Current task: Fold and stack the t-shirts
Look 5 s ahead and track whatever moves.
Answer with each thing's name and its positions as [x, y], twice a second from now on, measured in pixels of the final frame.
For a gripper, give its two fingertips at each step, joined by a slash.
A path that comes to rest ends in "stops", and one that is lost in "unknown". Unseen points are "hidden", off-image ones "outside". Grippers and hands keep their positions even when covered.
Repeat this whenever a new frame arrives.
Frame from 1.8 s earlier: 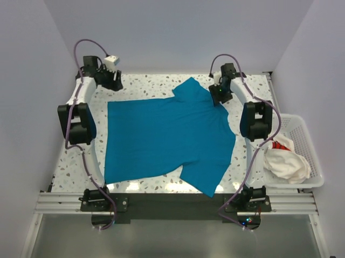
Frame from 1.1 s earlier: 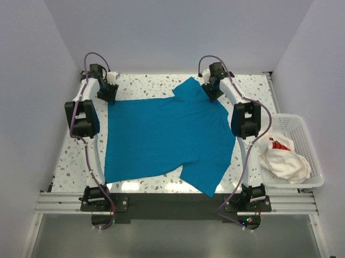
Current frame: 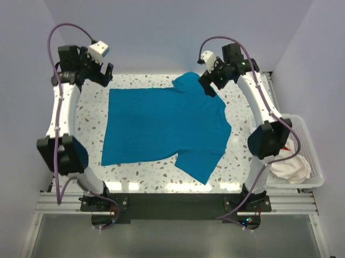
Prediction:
teal t-shirt: [168, 125] [168, 125] [168, 125] [168, 125] [168, 125] [168, 125] [168, 124] [168, 124] [167, 121] [167, 119] [167, 115]
robot's left gripper: [96, 67]/[112, 77] [111, 143]/[118, 155] [108, 151]/[115, 163] [107, 150]/[114, 162] [111, 152]/[113, 159] [107, 160]/[107, 166] [105, 164]/[105, 168] [105, 164]/[105, 164] [104, 150]/[104, 150] [104, 137]/[104, 137] [105, 128]/[105, 128]
robot's right gripper: [206, 94]/[216, 80] [216, 166]/[218, 154] [207, 168]/[209, 158] [208, 174]/[210, 163] [210, 170]/[210, 170] [208, 168]/[208, 168] [208, 167]/[208, 167] [211, 162]/[211, 162] [213, 154]/[213, 154] [210, 136]/[210, 135] [207, 117]/[207, 117]

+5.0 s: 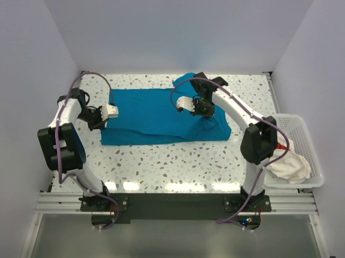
robot's left gripper: [105, 128]/[105, 128] [106, 128]/[106, 128] [105, 127]/[105, 127] [106, 127]/[106, 127] [97, 121]/[103, 128] [100, 135]/[109, 138] [102, 140]/[106, 141] [100, 146]/[100, 146] [100, 124]/[104, 126] [178, 128]/[179, 137] [194, 135]/[191, 142]
robot's right gripper: [207, 117]/[207, 117] [206, 114]/[206, 114] [206, 113]/[206, 113] [208, 113]/[208, 112] [216, 114]/[219, 106] [223, 131]/[229, 127] [225, 138]/[226, 137] [229, 145]/[229, 145] [226, 136]/[230, 133] [214, 131]/[217, 130] [217, 140]/[220, 140]

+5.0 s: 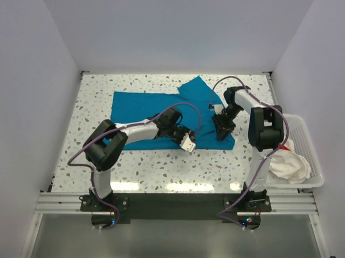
robot's left gripper: [194, 137]/[190, 143] [192, 140]/[191, 142] [187, 121]/[187, 121] [178, 113]/[179, 118] [185, 108]/[186, 115] [200, 119]/[198, 129] [200, 124]/[199, 127] [200, 119]/[200, 119] [190, 101]/[191, 108] [115, 98]/[120, 103] [108, 143]/[112, 146]
robot's right gripper: [218, 140]/[221, 140] [221, 142]/[223, 142] [224, 146]/[226, 145] [227, 147]/[230, 146] [227, 142]/[230, 140] [224, 142]/[228, 140] [225, 144]/[228, 143] [227, 145]/[228, 145] [229, 145]/[229, 145] [231, 143]/[231, 143] [233, 141]/[233, 141]

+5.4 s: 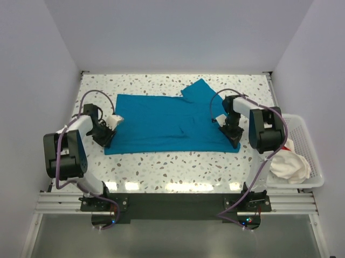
robot's left gripper: [105, 145]/[109, 148] [101, 148]/[105, 152] [101, 109]/[108, 114] [105, 84]/[115, 90] [116, 86]/[126, 91] [115, 85]/[125, 90] [115, 87]/[123, 92] [115, 94]/[122, 98] [119, 97]/[121, 98] [120, 97]/[121, 97] [118, 95]/[118, 95]
robot's right gripper: [235, 147]/[235, 147] [233, 152]/[233, 152] [224, 134]/[229, 130] [215, 93]/[222, 90] [211, 93]/[218, 91] [211, 96]/[214, 94] [211, 97]/[211, 97] stops

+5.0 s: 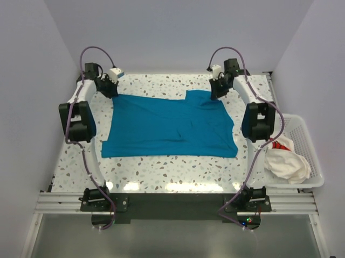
teal t-shirt: [170, 126] [170, 128] [170, 131] [170, 134] stops
robot's left gripper: [118, 95]/[118, 95] [115, 101]/[115, 101] [110, 105]/[110, 105] [112, 121]/[112, 121] [112, 124]/[112, 124] [111, 119]/[111, 119] [111, 118]/[114, 123] [162, 99]/[166, 105] [184, 110]/[188, 113] [190, 110]/[194, 114] [191, 110]/[195, 113]
robot's right gripper: [212, 99]/[212, 99] [215, 102]/[216, 102] [221, 105]/[221, 105] [222, 119]/[222, 119] [221, 127]/[221, 127] [221, 126]/[221, 126] [220, 131]/[224, 129] [216, 115]/[221, 113] [219, 119]/[223, 118] [219, 120]/[223, 120] [218, 118]/[220, 117]

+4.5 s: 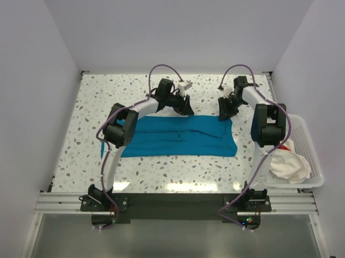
robot's left gripper: [190, 111]/[194, 114] [191, 110]/[195, 113] [192, 112]/[194, 114] [191, 114]/[194, 116] [191, 114]/[192, 115] [192, 115]/[192, 115] [189, 127]/[189, 127] [191, 137]/[191, 137] [191, 125]/[191, 125] [182, 126]/[184, 129] [147, 120]/[150, 122]
robot's right gripper: [219, 120]/[223, 120] [218, 118]/[220, 117] [219, 118]/[219, 118] [218, 119]/[218, 119] [218, 119]/[218, 119] [219, 120]/[219, 120] [221, 132]/[221, 132] [222, 137]/[222, 137] [220, 129]/[220, 129] [222, 126]/[226, 125] [216, 136]/[217, 135]

